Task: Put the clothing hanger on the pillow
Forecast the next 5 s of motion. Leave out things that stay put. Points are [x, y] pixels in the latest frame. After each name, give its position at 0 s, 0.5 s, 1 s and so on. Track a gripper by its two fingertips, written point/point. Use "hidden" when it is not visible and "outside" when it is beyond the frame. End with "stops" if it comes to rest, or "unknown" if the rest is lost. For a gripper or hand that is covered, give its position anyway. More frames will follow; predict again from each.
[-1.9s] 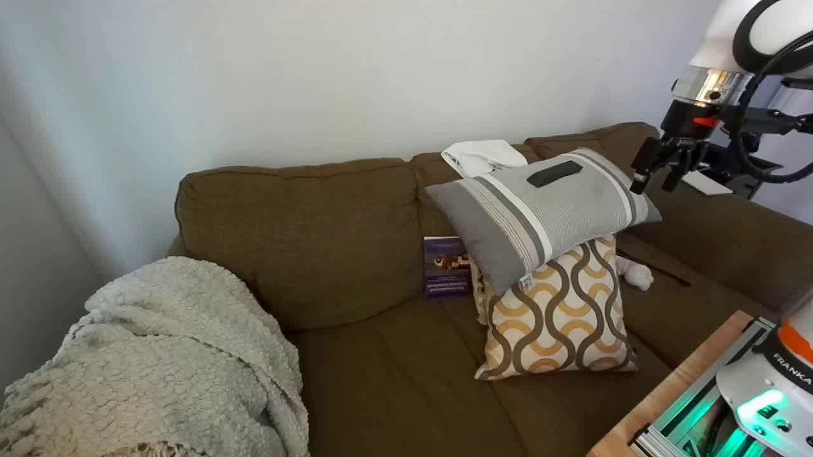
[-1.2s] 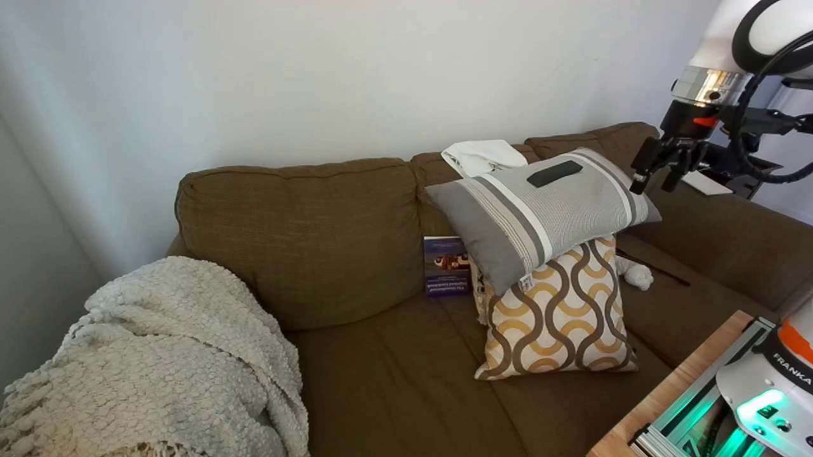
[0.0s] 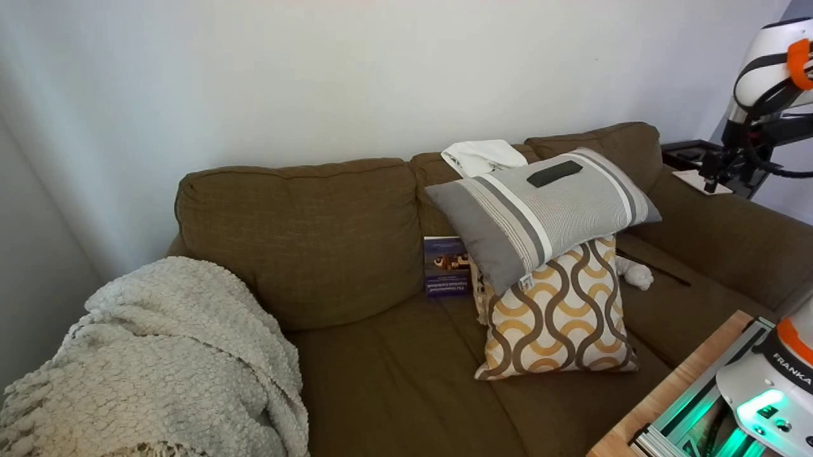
gripper: [742, 181]/[710, 191] [739, 187]/[708, 197] [748, 196]/[730, 214] [747, 219]/[735, 238] [743, 217]/[730, 236] [706, 212]/[695, 231] [687, 215]/[678, 232] [686, 216]/[677, 232] [688, 224]/[685, 241] [677, 242]/[681, 259] [663, 251]/[675, 267]

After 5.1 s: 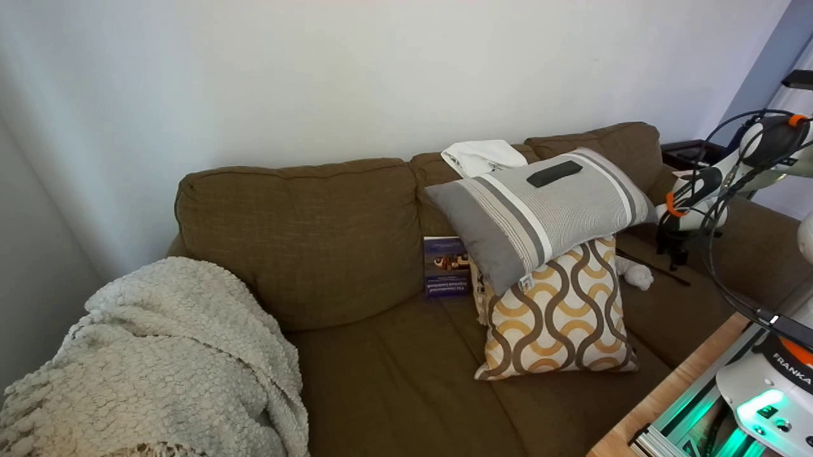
black clothing hanger: [652, 265] [652, 265] [652, 265] [652, 265] [653, 258] [655, 250] [664, 240] [687, 216] [692, 187] [681, 159] [660, 146]
gripper: [660, 254]/[673, 269] [656, 264]/[664, 273] [656, 271]/[657, 272] [656, 269]/[657, 270] [656, 244]/[656, 246] [662, 237]/[662, 239] [681, 261]/[681, 263] [693, 259]/[692, 261] [729, 228]/[727, 229] [723, 190]/[720, 191] [692, 178]/[690, 180]

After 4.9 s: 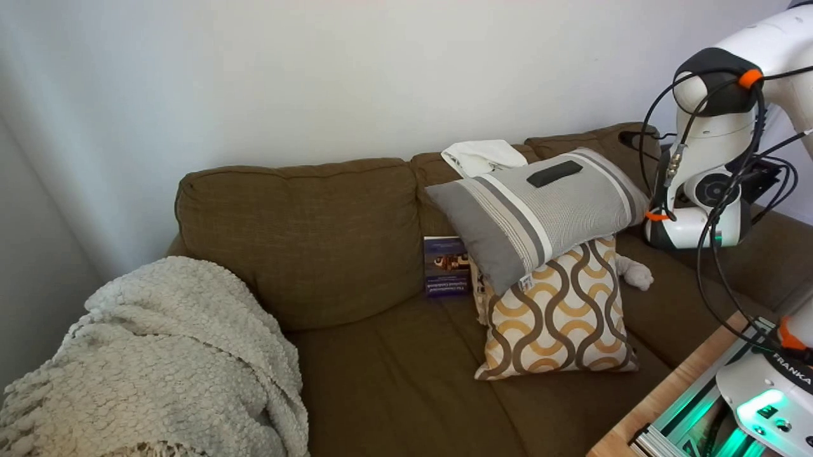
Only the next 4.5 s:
black clothing hanger: [661, 147] [658, 143] [655, 139] [651, 135] [642, 123] [618, 114] [599, 109] [578, 119] [570, 138] [565, 157]
gripper: [694, 180]/[692, 182] [682, 159]/[681, 162] [677, 156]/[676, 159] [680, 152]/[680, 154] [676, 132]/[677, 135] [659, 121]/[661, 123] [633, 114]/[634, 116] [613, 126]/[614, 128] [607, 144]/[608, 146] [601, 159]/[602, 160]

